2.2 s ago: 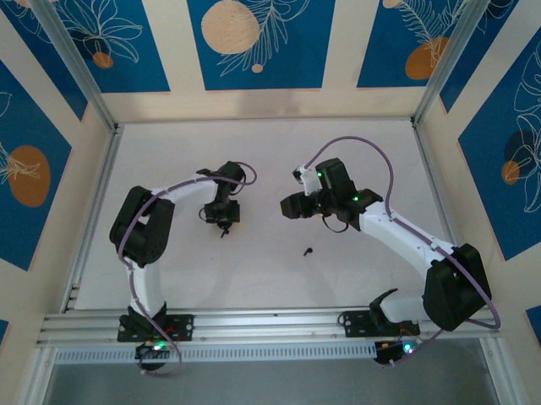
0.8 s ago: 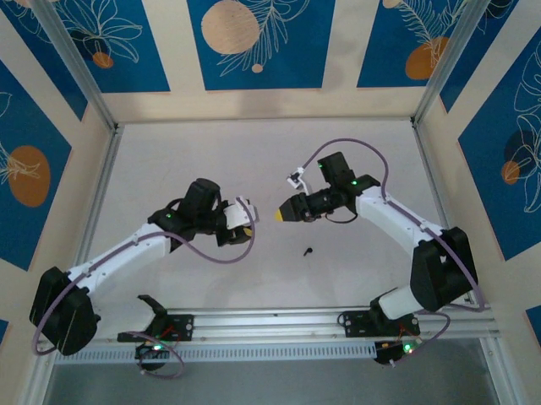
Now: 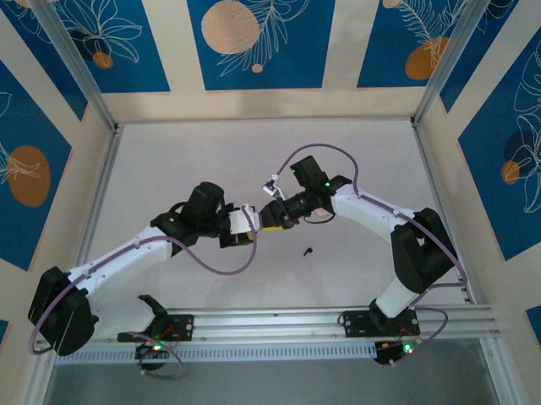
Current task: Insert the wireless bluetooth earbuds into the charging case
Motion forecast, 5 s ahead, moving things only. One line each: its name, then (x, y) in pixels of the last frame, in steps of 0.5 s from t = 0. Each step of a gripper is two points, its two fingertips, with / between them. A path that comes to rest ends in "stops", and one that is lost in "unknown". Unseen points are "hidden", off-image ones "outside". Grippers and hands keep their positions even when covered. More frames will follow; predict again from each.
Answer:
black charging case: hidden (259, 221) (260, 221) (268, 217) (277, 214) (280, 215) (275, 221) (272, 220) (270, 219) stops
robot's left gripper: (255, 221)/(257, 234) (256, 220)/(257, 234) (254, 216)/(258, 236) (256, 212)/(263, 235) (262, 210)/(267, 230) (268, 213)/(269, 231) (270, 218)/(270, 229) (269, 221)/(269, 227) (268, 220)/(268, 228) (267, 221)/(267, 226) (266, 217)/(267, 221)
robot's right gripper: (255, 227)/(261, 228) (253, 226)/(256, 227) (254, 226)/(255, 226) (276, 220)/(277, 220) (289, 215)/(290, 213) (287, 219)/(287, 216) (281, 222)/(280, 219) (279, 222)/(279, 219) (278, 221)/(277, 218) (277, 224)/(275, 216) (275, 220)/(273, 206)

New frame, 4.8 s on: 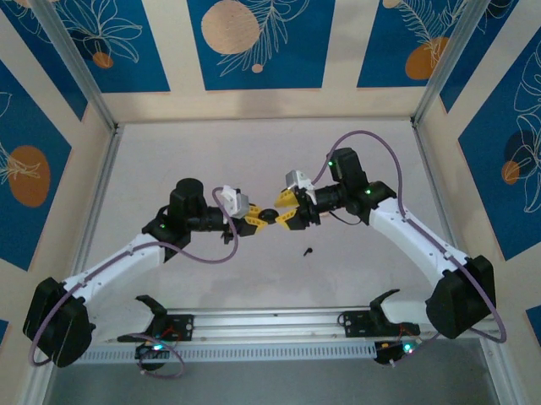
robot's left gripper: (266, 218)/(266, 222) (266, 216)/(267, 221) (266, 213)/(267, 224) (266, 212)/(268, 224) (267, 215)/(268, 224) (268, 217)/(268, 224) (267, 217)/(268, 224) (265, 219)/(266, 226) (263, 228)/(265, 234) stops
robot's right gripper: (277, 220)/(276, 206) (272, 220)/(271, 209) (273, 217)/(273, 212) (272, 220)/(272, 215) (272, 220)/(271, 215) (272, 220)/(271, 209) (275, 209)/(275, 197) (277, 204)/(278, 192) (296, 210)/(305, 210) (310, 236)/(320, 240) (307, 246)/(317, 250)

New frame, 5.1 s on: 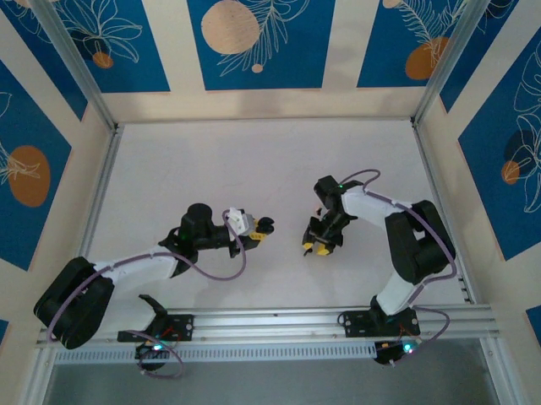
black earbud: (308, 251) (312, 251) (312, 251) (312, 251) (312, 251) (312, 251) (312, 251) (313, 251) (311, 247) (304, 228) (292, 221)
robot's left gripper: (264, 228)/(266, 235) (263, 229)/(265, 235) (263, 230)/(265, 236) (262, 231)/(264, 237) (261, 231)/(263, 237) (260, 231)/(262, 238) (260, 232)/(262, 238) (260, 232)/(262, 238) (260, 231)/(262, 237) (269, 230)/(272, 235) (273, 223)/(276, 228)
robot's right gripper: (307, 248)/(317, 252) (306, 250)/(315, 252) (307, 250)/(316, 252) (303, 253)/(313, 255) (307, 245)/(318, 248) (306, 247)/(317, 248) (307, 249)/(317, 249) (310, 250)/(316, 250) (310, 246)/(314, 247) (305, 224)/(309, 225) (290, 214)/(294, 214)

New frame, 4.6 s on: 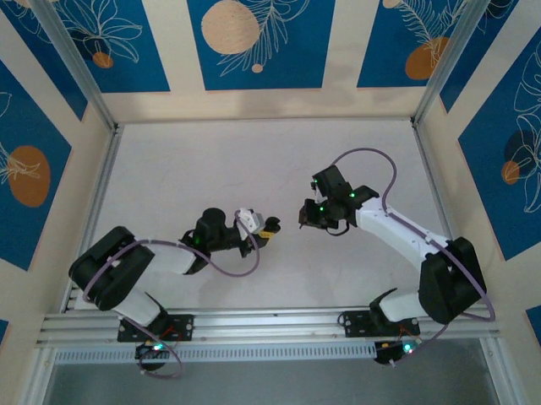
black charging case: (272, 225) (274, 220) (274, 218) (274, 217) (274, 216) (273, 213) (274, 213) (274, 214) (273, 214) (272, 214) (268, 212)
black earbud: (303, 224) (290, 220) hidden hidden hidden hidden hidden hidden hidden hidden hidden
robot's left gripper: (271, 228)/(273, 233) (274, 223)/(276, 228) (275, 220)/(277, 225) (274, 219)/(277, 224) (275, 219)/(278, 224) (274, 216)/(277, 222) stops
robot's right gripper: (302, 220)/(306, 221) (288, 212)/(292, 212) (283, 211)/(287, 211) (281, 212)/(285, 212) (279, 214)/(285, 213) (278, 204)/(292, 204) (282, 203)/(289, 204) (280, 208)/(286, 208) (281, 209)/(285, 209) (280, 212)/(283, 212) (280, 214)/(284, 214)

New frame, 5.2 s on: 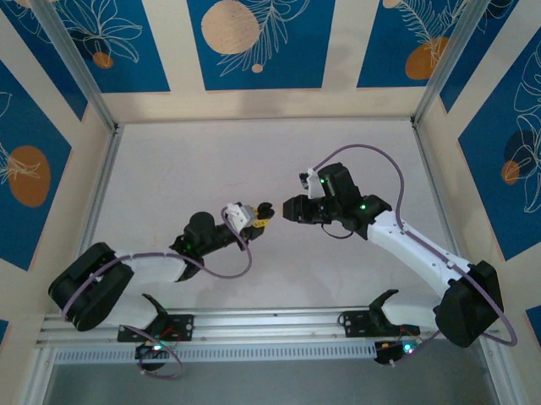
black charging case: (265, 211) (214, 189) (202, 195) (190, 200) stops
black earbud: hidden (225, 234) (225, 234) (225, 234) (225, 234) (224, 234) (224, 234) (237, 236) (259, 240) (263, 240) (263, 240)
robot's left gripper: (264, 214)/(267, 219) (215, 194)/(219, 196) (186, 201)/(191, 201) stops
robot's right gripper: (282, 211)/(287, 212) (266, 212)/(274, 214) (234, 223)/(244, 226) (224, 233)/(235, 235) (221, 233)/(231, 234) (220, 232)/(228, 233) (223, 231)/(228, 232) (240, 236)/(245, 237) (259, 236)/(270, 236) (261, 232)/(272, 232) (260, 236)/(269, 236)

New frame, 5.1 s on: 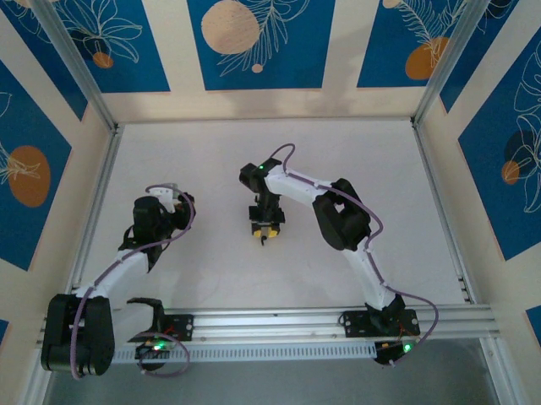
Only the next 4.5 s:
black charging case: (186, 201) (186, 201) (206, 200) (230, 202) (251, 209) (259, 209) stops
black earbud: (263, 240) (264, 240) (266, 234) (269, 223) (270, 209) (266, 204) hidden hidden hidden hidden
robot's left gripper: (187, 204)/(192, 204) (187, 204)/(192, 204) (195, 201)/(199, 201) (233, 208)/(236, 211) (252, 214)/(255, 216) (260, 213)/(263, 216) stops
robot's right gripper: (260, 236)/(269, 236) (262, 238)/(268, 238) (264, 238)/(269, 238) (271, 220)/(275, 220) (274, 203)/(278, 204) (263, 197)/(267, 197) (261, 198)/(265, 198) (263, 200)/(267, 200) (262, 201)/(266, 201) (259, 204)/(267, 203)

